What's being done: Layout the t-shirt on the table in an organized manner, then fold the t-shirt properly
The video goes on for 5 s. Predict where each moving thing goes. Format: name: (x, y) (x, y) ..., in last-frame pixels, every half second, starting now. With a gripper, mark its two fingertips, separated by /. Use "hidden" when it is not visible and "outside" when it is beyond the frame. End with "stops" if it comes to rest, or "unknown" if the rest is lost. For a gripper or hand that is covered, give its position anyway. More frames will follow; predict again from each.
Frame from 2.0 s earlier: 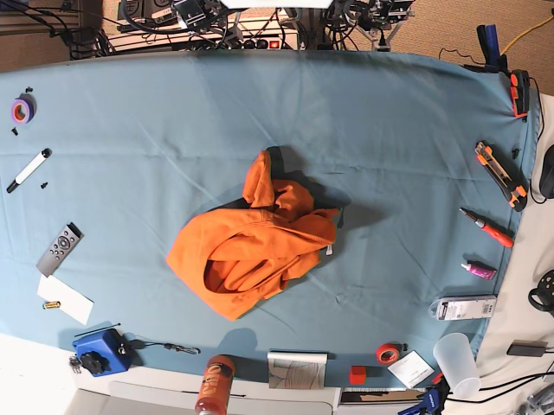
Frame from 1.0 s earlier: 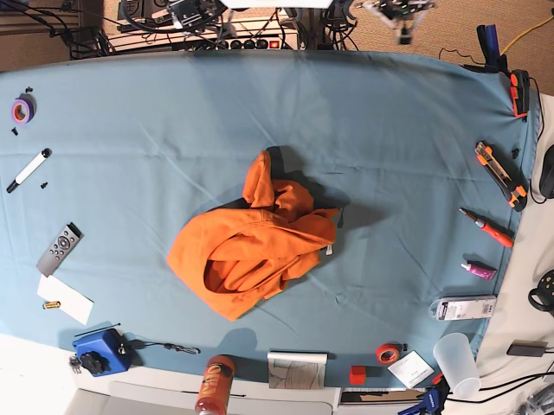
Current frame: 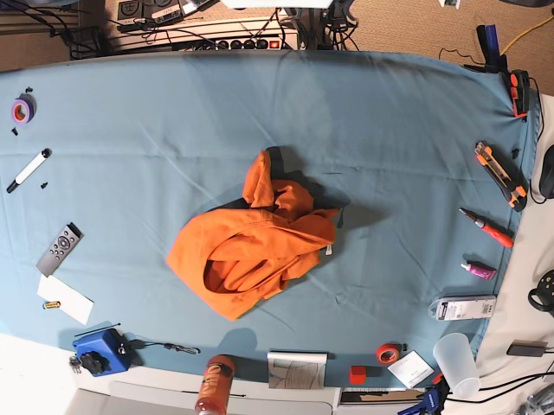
robot's left gripper: outside outside (429, 42)/(428, 42) (434, 137)/(431, 136) (448, 160)/(420, 153) (448, 160)/(420, 152) (429, 190)/(400, 180) (354, 237)/(331, 221) (338, 267)/(319, 249) (326, 260)/(309, 240) (329, 257)/(313, 238)
robot's right gripper: outside outside (158, 43)/(158, 43) (144, 80)/(143, 81) (186, 136)/(166, 147) (254, 166)/(236, 176) (247, 169)/(228, 177) (243, 174)/(225, 182) stops

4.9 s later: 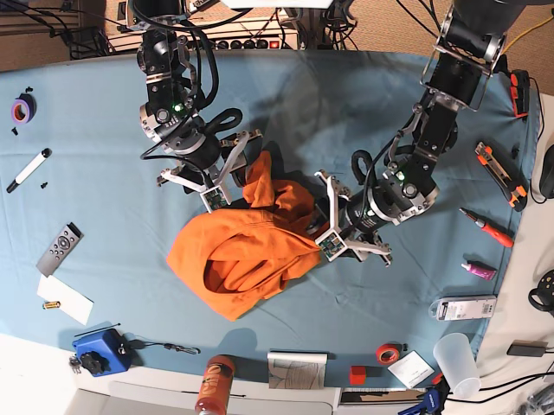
orange t-shirt: (251, 246) (251, 246) (252, 239) (277, 222) (355, 214) (348, 214) (332, 210) (298, 221) (290, 225) (283, 221) (279, 216)
robot's left gripper: (328, 258)/(311, 239) (311, 251)/(310, 250) (286, 183)/(285, 182) (321, 168)/(319, 166) (480, 256)/(478, 255) (432, 278)/(430, 277) (340, 269)/(338, 267) (163, 268)/(162, 265) (163, 295)/(141, 262) (139, 296)/(117, 258) (175, 259)/(174, 225)
robot's right gripper: (241, 174)/(222, 183) (212, 182)/(193, 188) (156, 187)/(139, 188) (145, 186)/(128, 187) (155, 180)/(138, 184) (224, 168)/(208, 178) (216, 175)/(198, 183) (117, 174)/(99, 173) (99, 173)/(82, 171) (108, 177)/(91, 176) (108, 177)/(91, 176)

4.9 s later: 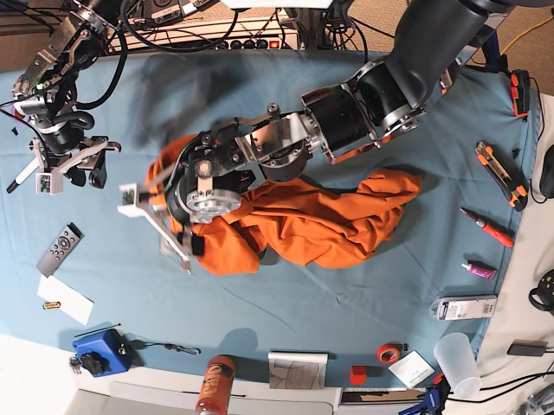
orange t-shirt: (279, 216) (278, 215) (282, 222) (284, 227) (284, 227) (284, 227) (285, 227) (262, 223) (244, 223) (236, 245) (234, 281)
robot's left gripper: (165, 244)/(165, 210) (130, 248)/(130, 213) (222, 247)/(225, 216) (309, 337)/(287, 315) (424, 320)/(393, 309) (426, 299)/(396, 288) (426, 300)/(396, 288) (382, 265)/(355, 251) (367, 209)/(342, 191) (368, 184)/(354, 174) (388, 321)/(386, 319)
robot's right gripper: (108, 177)/(91, 176) (108, 177)/(91, 177) (108, 178)/(91, 177) (155, 180)/(138, 184) (173, 162)/(154, 168) (179, 156)/(155, 161) (213, 174)/(192, 177) (141, 209)/(139, 209) (82, 247)/(80, 247) (79, 249)/(78, 249) (57, 308)/(55, 307)

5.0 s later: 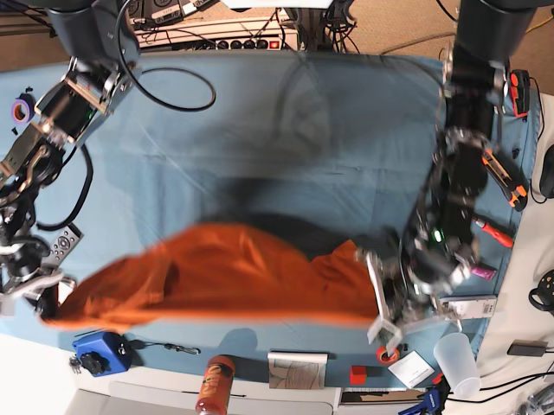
orange t-shirt: (234, 281) (246, 319) (261, 355) (266, 310) (261, 269) (256, 266) (251, 264) stops
robot's left gripper: (388, 321)/(386, 319) (405, 401)/(402, 400) outside (429, 352)/(427, 351) (418, 219)/(416, 218) (405, 272)/(404, 270) (430, 316)/(402, 305) (448, 261)/(418, 251) (495, 228)/(466, 223) (552, 234)/(523, 232) (543, 236)/(514, 233)
robot's right gripper: (57, 308)/(55, 307) (48, 346)/(46, 346) (68, 366)/(67, 365) (89, 331)/(87, 331) (113, 244)/(112, 244) (85, 259)/(83, 259) (93, 300)/(80, 298) (102, 256)/(89, 256) (125, 183)/(112, 182) (133, 194)/(121, 189) (146, 210)/(134, 205)

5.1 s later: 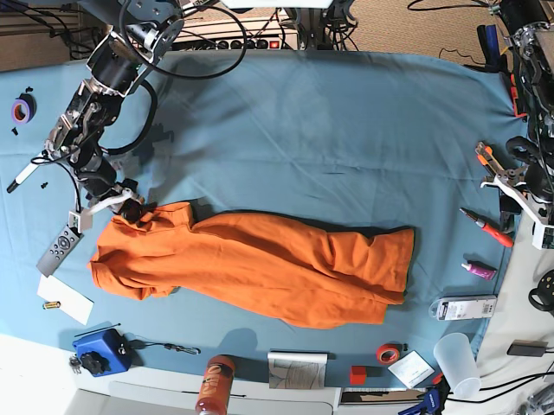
orange t-shirt: (251, 263) (243, 258) (235, 254) (231, 251) (232, 251) (233, 251) (231, 252) (229, 257) (227, 263) (235, 294) (254, 336)
robot's left gripper: (536, 237)/(508, 235) (512, 237)/(495, 236) (412, 235)/(395, 230) (374, 283)/(357, 268) (347, 312)/(345, 285) (358, 326)/(357, 301) (346, 304)/(350, 279) (345, 299)/(345, 296) (365, 316)/(365, 314) (442, 370)/(441, 368) outside
robot's right gripper: (145, 212)/(135, 208) (134, 218)/(133, 218) (109, 182)/(109, 182) (81, 182)/(81, 181) (81, 181)/(81, 181) (81, 181)/(81, 181) (81, 181)/(80, 181) (82, 181)/(81, 181) (82, 181)/(81, 181) (54, 234)/(53, 234) (61, 348)/(60, 347)

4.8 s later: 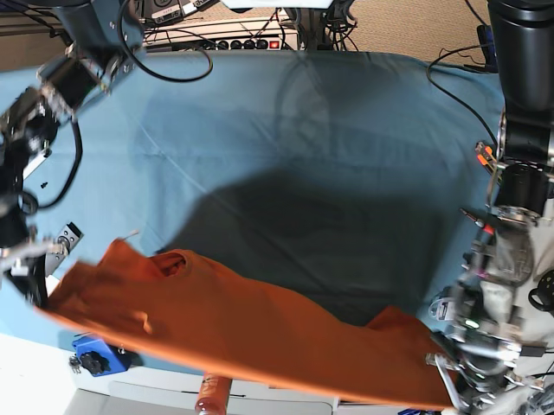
orange t-shirt: (245, 329) (264, 343) (277, 345) (277, 325) (277, 305) (278, 283) (280, 261) (285, 238) (291, 219) (294, 210) (295, 208)
robot's left gripper: (483, 407)/(481, 407) outside outside outside (494, 365)/(493, 365) (471, 284)/(470, 284) (455, 211)/(454, 211) (470, 188)/(469, 188) (470, 137)/(468, 137) (479, 137)/(463, 132) (540, 202)/(518, 196)
robot's right gripper: (47, 295)/(46, 295) (65, 387)/(64, 387) (72, 409)/(71, 408) outside (67, 338)/(67, 338) (88, 254)/(87, 254) (104, 184)/(103, 184) (113, 156)/(112, 156) (121, 108)/(120, 108) (128, 108)/(116, 111) (92, 134)/(79, 136)

